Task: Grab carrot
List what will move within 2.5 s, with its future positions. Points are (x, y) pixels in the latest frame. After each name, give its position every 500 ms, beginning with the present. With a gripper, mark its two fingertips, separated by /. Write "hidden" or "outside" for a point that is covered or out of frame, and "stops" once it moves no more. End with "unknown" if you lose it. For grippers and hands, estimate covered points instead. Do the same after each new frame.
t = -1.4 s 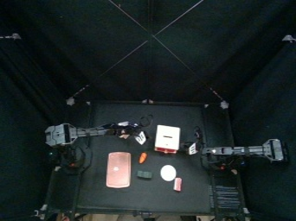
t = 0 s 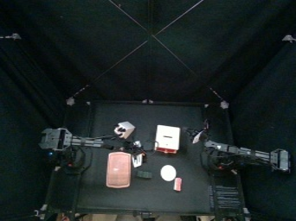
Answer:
robot's left gripper: (148, 158)/(148, 166) (147, 154)/(150, 161) (143, 154)/(148, 162) stops

